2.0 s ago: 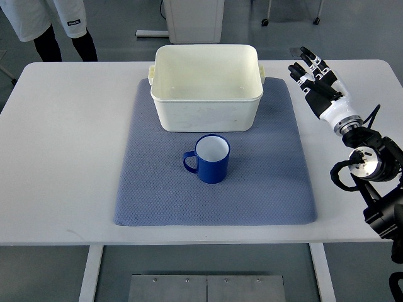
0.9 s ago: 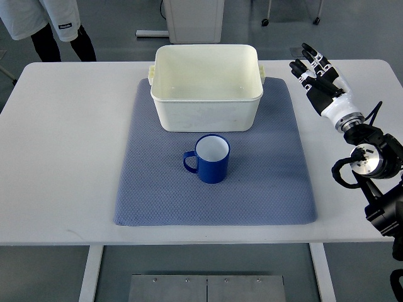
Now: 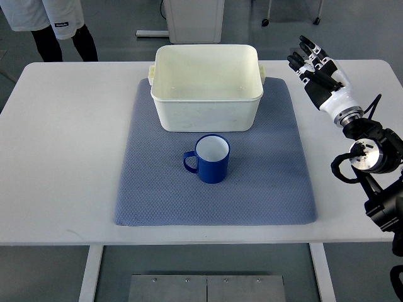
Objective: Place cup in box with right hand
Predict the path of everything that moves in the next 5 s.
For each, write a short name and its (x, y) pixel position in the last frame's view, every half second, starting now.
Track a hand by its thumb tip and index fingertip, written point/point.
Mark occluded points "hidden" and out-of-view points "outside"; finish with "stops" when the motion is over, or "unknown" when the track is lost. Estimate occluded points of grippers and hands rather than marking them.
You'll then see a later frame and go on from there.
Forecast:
right robot hand: (288, 58)/(300, 36) (274, 49)/(285, 19) (258, 49)/(266, 10) (232, 81)/(236, 34) (210, 110)/(209, 56) (201, 130)/(197, 75) (197, 144)/(191, 89) (199, 150)/(194, 97) (200, 157)/(196, 106) (200, 163)/(197, 113) (198, 166)/(198, 117)

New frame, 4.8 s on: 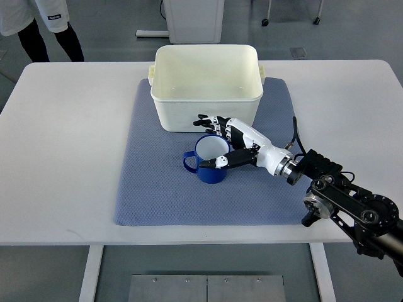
blue mug: (210, 159) (210, 158) (210, 158) (209, 160) (209, 158) (219, 140) (231, 104) (225, 68) (216, 51) (218, 60) (221, 71)
right robot hand: (200, 165)/(198, 116) (197, 167)/(197, 119) (195, 169)/(196, 123) (195, 169)/(196, 130) (195, 166)/(194, 131) (204, 150)/(199, 114) (215, 115)/(209, 76) (208, 77)/(204, 37) (196, 56)/(198, 22) (198, 63)/(204, 31) (201, 73)/(208, 43)

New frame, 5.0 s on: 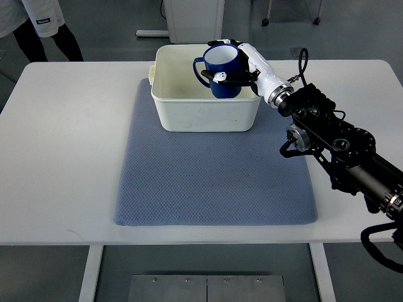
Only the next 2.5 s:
blue mug: (221, 71) (224, 78) (232, 104) stops
right robot hand: (201, 72)/(208, 43) (201, 76)/(207, 40) (201, 71)/(209, 31) (228, 55)/(238, 18) (261, 56)/(275, 28) (295, 56)/(311, 39)

